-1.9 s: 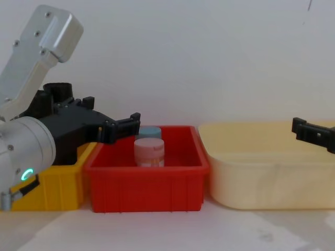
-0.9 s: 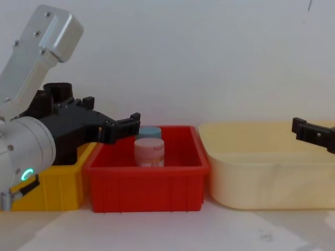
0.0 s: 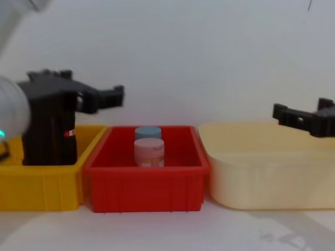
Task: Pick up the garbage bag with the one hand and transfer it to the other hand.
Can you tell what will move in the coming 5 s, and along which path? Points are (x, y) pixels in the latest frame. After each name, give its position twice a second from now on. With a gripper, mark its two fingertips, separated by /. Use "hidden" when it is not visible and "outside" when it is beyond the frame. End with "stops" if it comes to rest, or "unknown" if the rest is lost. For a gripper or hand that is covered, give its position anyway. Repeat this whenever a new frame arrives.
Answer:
left gripper: (120, 96)/(68, 78) (41, 65)/(11, 58) (19, 59)/(0, 56) (19, 74)/(0, 71) (28, 89)/(2, 86) (40, 104)/(5, 102) (53, 112)/(17, 107) (66, 117)/(32, 110) (74, 119)/(42, 112) (77, 119)/(45, 113) (78, 120)/(46, 113)
right gripper: (276, 112)/(321, 105) (216, 84)/(255, 79) (166, 76)/(204, 71) (147, 84)/(183, 78) (140, 91)/(176, 84) (135, 97)/(171, 90) (134, 107)/(169, 100) (134, 119)/(167, 111) (133, 131)/(163, 123) (129, 139)/(157, 130) (129, 146)/(156, 137)

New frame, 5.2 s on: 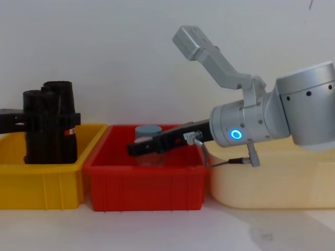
black garbage bag roll: (42, 141) (44, 141) (47, 141) (47, 140) (51, 110) (87, 63) (147, 58) (208, 62) (242, 63) (252, 62) (256, 62)
pink-lidded toothpick jar: (150, 165) (150, 165) (150, 165) (150, 165) (149, 135) (180, 73) (239, 62) (298, 105) (326, 151) (328, 155) (327, 155)
left gripper: (78, 120)/(46, 113) (75, 120)/(51, 114) (70, 120)/(59, 115) (70, 118)/(58, 114) (73, 86)/(62, 84) (107, 38)/(96, 38) (164, 31)/(155, 32) (225, 33)/(216, 34) (260, 33)/(250, 34) (271, 33)/(260, 34) (274, 33)/(263, 34)
right gripper: (130, 150)/(157, 141) (132, 155)/(151, 147) (135, 155)/(143, 150) (135, 155)/(143, 149) (135, 122)/(143, 118) (167, 61)/(176, 60) (226, 51)/(234, 50) (289, 82)/(298, 80) (320, 107)/(334, 104) (317, 105)/(334, 102) (273, 91)/(292, 89)

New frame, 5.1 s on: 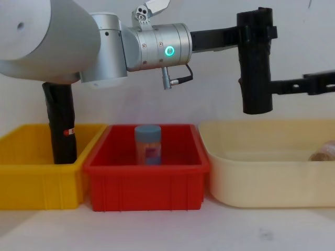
black garbage bag roll: (256, 62) (256, 62) (256, 62) (256, 62) (256, 62) (256, 62) (256, 62) (255, 62) (267, 63) (287, 66) (300, 131)
left gripper: (275, 32)/(264, 33) (275, 32)/(264, 33) (275, 32)/(264, 33) (275, 32)/(264, 33) (275, 32)/(264, 33) (275, 32)/(264, 33) (275, 32)/(264, 33) (277, 32)/(264, 33) (280, 31)/(258, 33) (284, 30)/(250, 31) (284, 30)/(250, 31)
right gripper: (262, 88)/(281, 86) (240, 79)/(264, 77) (242, 77)/(266, 75) (240, 78)/(264, 76) (233, 80)/(255, 78) (233, 80)/(248, 78) (235, 79)/(243, 78) (235, 79)/(242, 78) (247, 80)/(254, 79) (267, 82)/(274, 81) (289, 89)/(305, 86)

